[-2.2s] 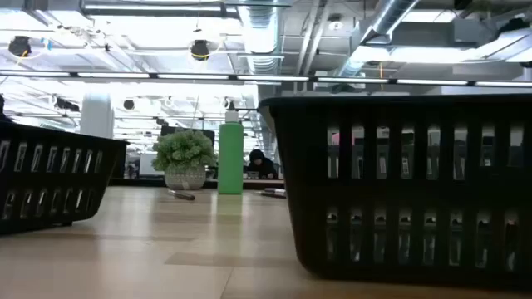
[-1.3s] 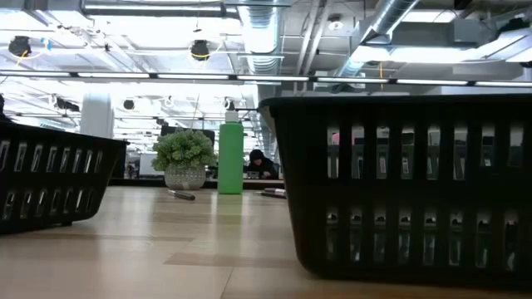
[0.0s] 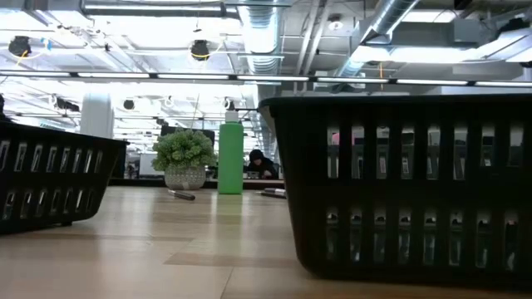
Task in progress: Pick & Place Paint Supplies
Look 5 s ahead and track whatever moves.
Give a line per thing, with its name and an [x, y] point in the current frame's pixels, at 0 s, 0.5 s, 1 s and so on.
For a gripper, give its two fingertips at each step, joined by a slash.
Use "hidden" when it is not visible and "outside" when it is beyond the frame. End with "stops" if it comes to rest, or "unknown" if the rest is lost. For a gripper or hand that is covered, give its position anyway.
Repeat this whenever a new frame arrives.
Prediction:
robot's left gripper: outside outside outside outside outside [226, 38]/[229, 29] [220, 68]/[225, 57] [205, 77]/[207, 66] [206, 82]/[209, 72] [205, 94]/[208, 86] [205, 94]/[208, 86]
robot's right gripper: outside outside outside outside outside [384, 70]/[385, 72] [350, 80]/[348, 79] [293, 69]/[298, 75] [262, 74]/[268, 82] [241, 84]/[249, 92] [230, 99]/[238, 107]

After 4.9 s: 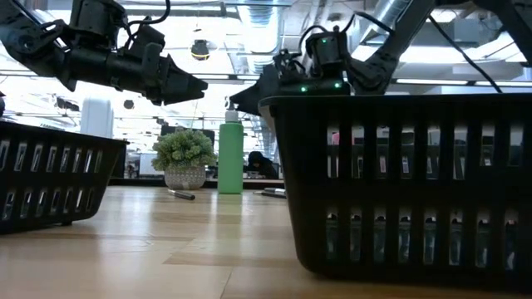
green paint bottle: [230, 154] [232, 154] [232, 154] [232, 154] [232, 154] [232, 154] [232, 154] [231, 154] [229, 153] [222, 134] [240, 95]
robot's left gripper: [205, 94]/[208, 86] [205, 94]/[208, 86] [205, 93]/[208, 85] [205, 93]/[208, 85] [205, 93]/[208, 85] [206, 91]/[209, 82] [206, 91]/[209, 82] [206, 91]/[209, 83] [206, 91]/[209, 82] [206, 89]/[209, 81] [204, 74]/[203, 63]
robot's right gripper: [230, 98]/[238, 106] [232, 102]/[240, 110] [229, 103]/[238, 110] [229, 105]/[239, 112] [228, 106]/[238, 113] [228, 107]/[238, 114] [226, 110]/[234, 114] [226, 112]/[233, 116] [228, 113]/[232, 115] [216, 90]/[219, 93] [240, 39]/[242, 42]

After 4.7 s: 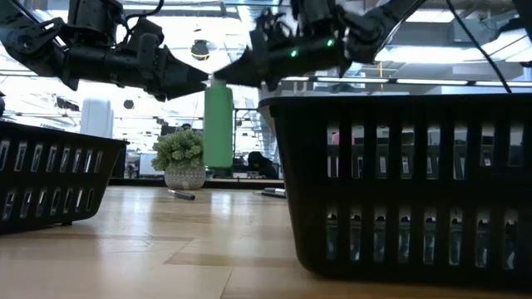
green paint bottle: [218, 122] [255, 76] [307, 77] [357, 88] [381, 109] [386, 141] [385, 156] stops
robot's left gripper: [207, 85]/[208, 76] [201, 67]/[200, 56] stops
robot's right gripper: [217, 70]/[220, 73] [261, 11]/[263, 16] [322, 27]/[322, 32] [367, 30]/[370, 34] [392, 50]/[397, 51] [382, 91]/[388, 91] [383, 114]/[390, 113] [386, 117]/[396, 117] [384, 117]/[397, 117] [385, 91]/[404, 93] [358, 73]/[372, 78]

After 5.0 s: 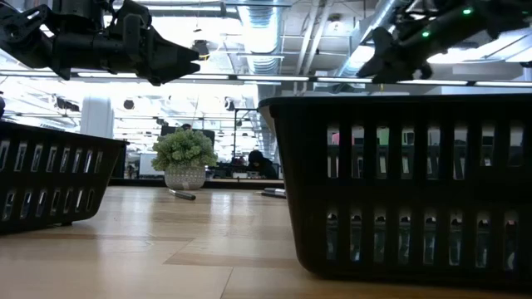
robot's right gripper: [358, 73]/[372, 78] [344, 96]/[355, 98] [337, 109]/[346, 109] [341, 121]/[350, 122] [338, 121]/[347, 122] [342, 122]/[347, 123] [343, 122]/[346, 122] [344, 122]/[345, 122] [339, 121]/[345, 122] [332, 123]/[338, 125] [333, 130]/[338, 131]

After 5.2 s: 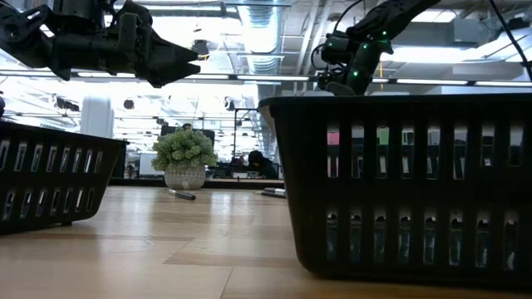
pink paint bottle: [335, 160] [335, 160] [335, 150] [334, 106] [353, 72] [378, 60] [388, 59] [373, 49] [327, 32] [285, 48] [242, 63]
robot's right gripper: [333, 129]/[336, 130] [335, 130]/[337, 130] [338, 119]/[340, 120] [329, 68]/[330, 71] [345, 30]/[345, 36] [360, 14]/[361, 20] [378, 17]/[380, 21] [362, 0]/[363, 6] outside outside [261, 5]/[263, 13]

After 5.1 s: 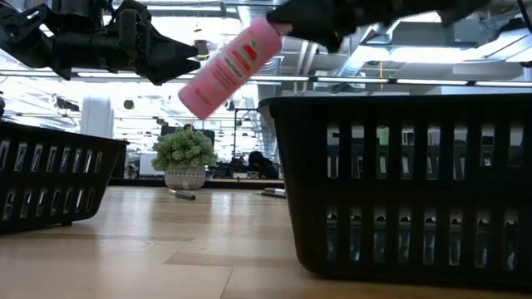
pink paint bottle: [234, 66] [294, 71] [354, 75] [415, 79] [425, 102] [430, 118] [433, 147] [433, 153] stops
robot's right gripper: [269, 21]/[271, 29] [348, 37]/[349, 43] [399, 34]/[400, 40] [420, 29]/[421, 34] [419, 53]/[421, 57] [416, 66]/[418, 70] [418, 96]/[420, 99] [418, 98]/[421, 102] [412, 95]/[416, 101] [374, 60]/[381, 65] [323, 64]/[334, 71]

